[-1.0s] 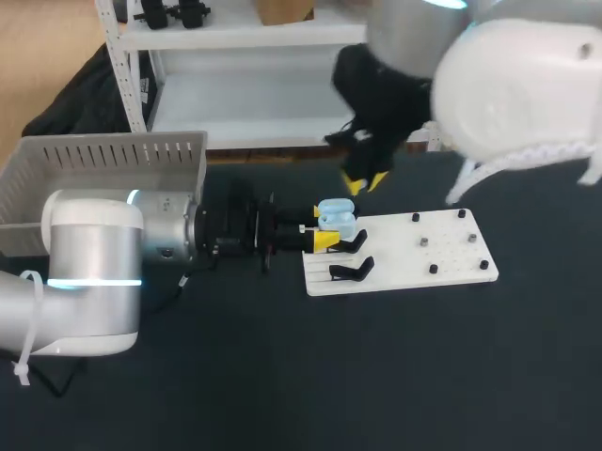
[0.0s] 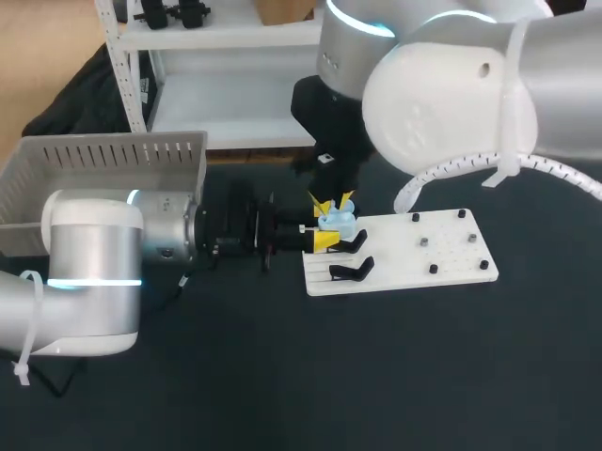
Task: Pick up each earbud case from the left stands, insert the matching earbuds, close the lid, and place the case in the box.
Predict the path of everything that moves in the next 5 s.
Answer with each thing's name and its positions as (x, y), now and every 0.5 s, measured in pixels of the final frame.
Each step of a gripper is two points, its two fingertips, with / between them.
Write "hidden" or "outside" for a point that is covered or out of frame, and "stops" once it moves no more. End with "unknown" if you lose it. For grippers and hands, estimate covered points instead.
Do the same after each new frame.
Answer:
robot's right gripper: (326, 209)/(335, 205) (324, 210)/(333, 206) (326, 209)/(335, 205) (327, 214)/(335, 210) (327, 216)/(336, 212) (325, 216)/(334, 213) (324, 219)/(334, 214) (305, 209)/(345, 192) (334, 179)/(390, 166) (343, 190)/(397, 179) (344, 203)/(399, 194)

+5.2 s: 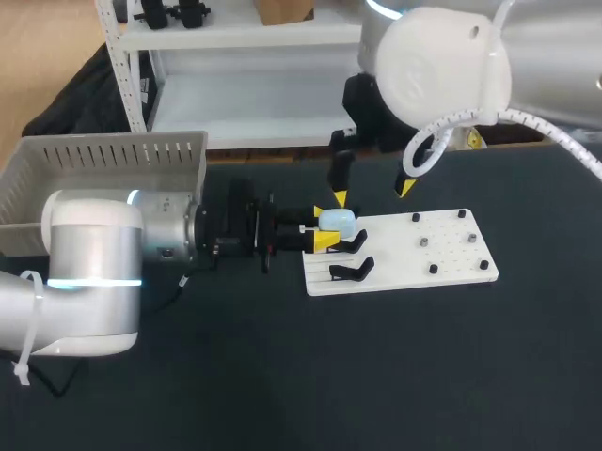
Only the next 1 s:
light blue earbud case: (337, 224) (287, 190) (247, 163)
robot's left gripper: (338, 221)/(339, 233) (318, 201)/(319, 213) (224, 147)/(228, 159)
robot's right gripper: (345, 202)/(399, 193) (362, 170)/(420, 162) (367, 174)/(425, 166)

